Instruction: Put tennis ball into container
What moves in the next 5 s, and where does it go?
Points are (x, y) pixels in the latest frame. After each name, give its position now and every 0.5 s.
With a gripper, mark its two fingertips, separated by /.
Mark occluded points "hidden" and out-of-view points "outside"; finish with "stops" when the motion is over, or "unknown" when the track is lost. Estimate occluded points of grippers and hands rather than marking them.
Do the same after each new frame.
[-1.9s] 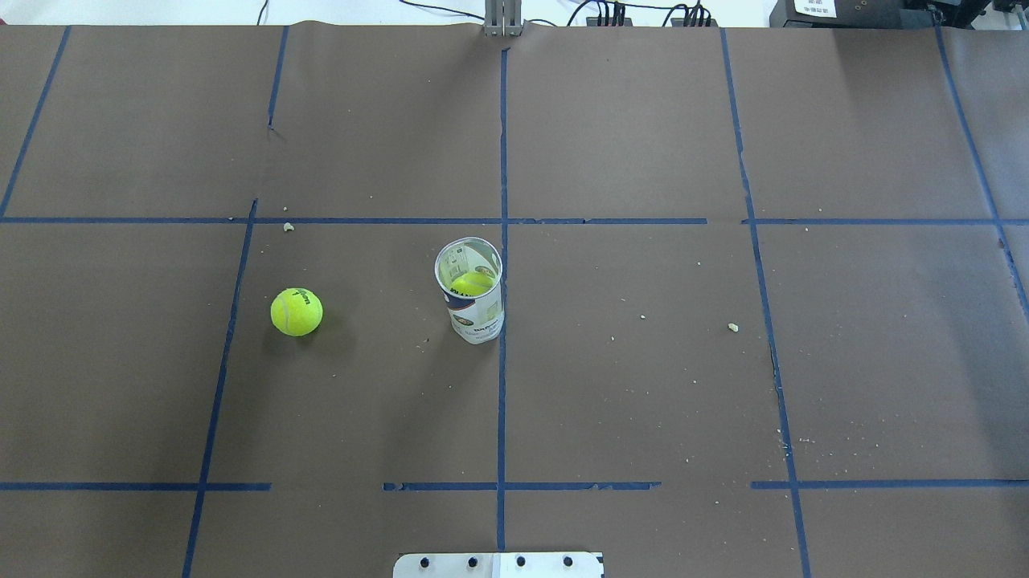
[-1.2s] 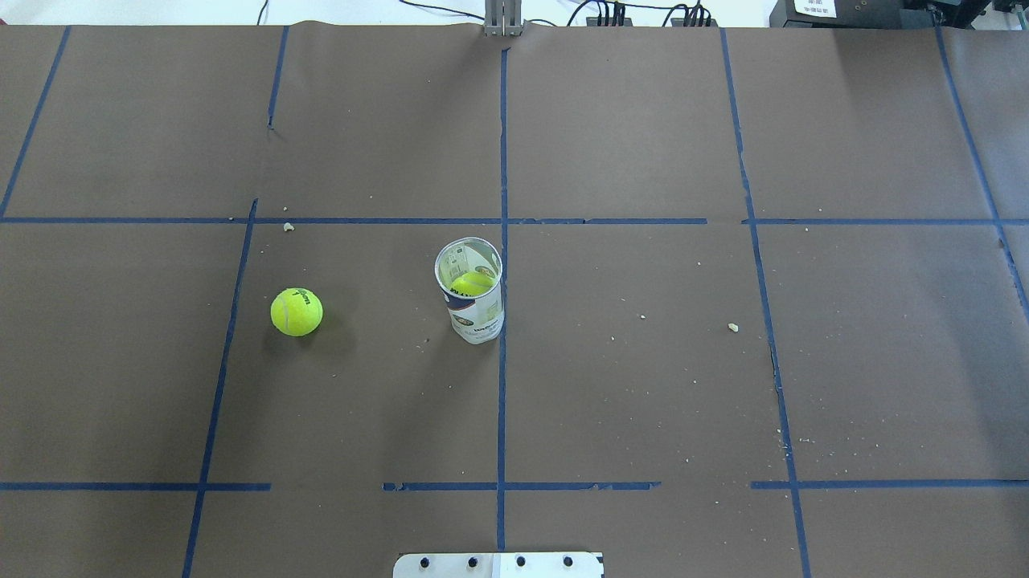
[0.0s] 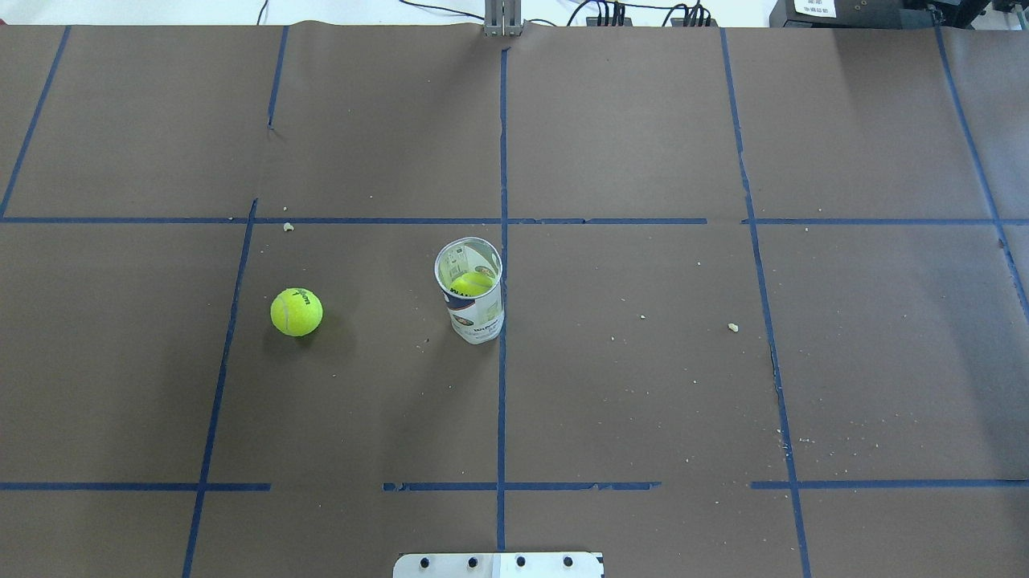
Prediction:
yellow tennis ball: (296, 311) (296, 311) (296, 311) (296, 311) (296, 311) (296, 311) (296, 311) (296, 311) (296, 311) (290, 302) (261, 258)
robot's left gripper: outside (73, 177)/(136, 174) (213, 248)/(277, 243) (245, 280)/(309, 277) (254, 296)/(317, 292) (263, 307)/(325, 303) (267, 309)/(326, 306) (269, 316)/(327, 313) (283, 316)/(324, 314) (273, 301)/(317, 299) (220, 241)/(273, 234)

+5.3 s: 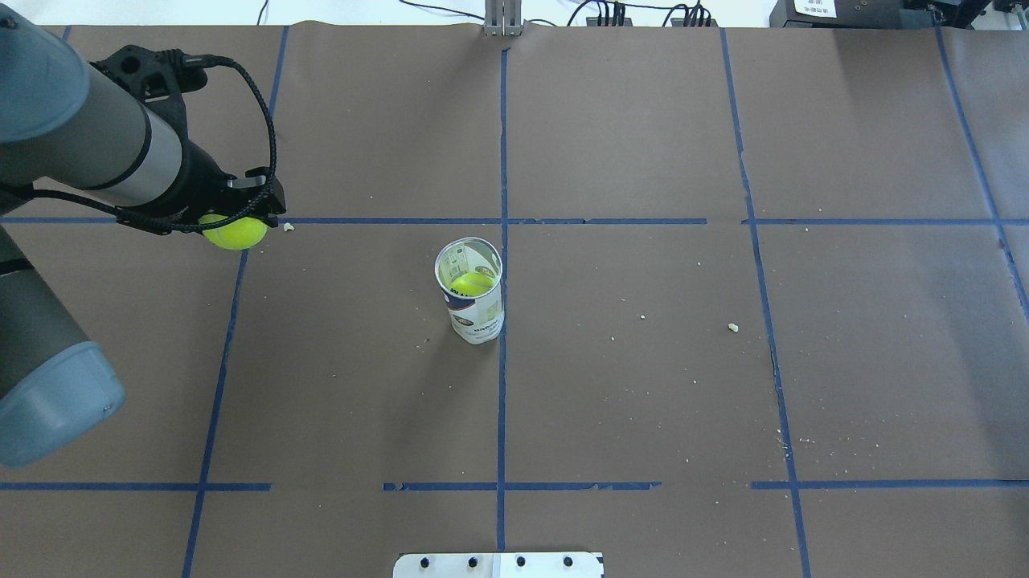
yellow tennis ball: (235, 218) (322, 223) (408, 228) (459, 255) (472, 262) (472, 267) (469, 275) stops
robot's left gripper: (226, 228)/(282, 218) (301, 247)/(356, 233) (385, 244)/(440, 227) (436, 269)/(488, 252) (447, 273)/(499, 257) (446, 273)/(501, 255) (433, 274)/(508, 250) (372, 273)/(450, 259) (202, 204)/(280, 211) outside/(64, 176) outside

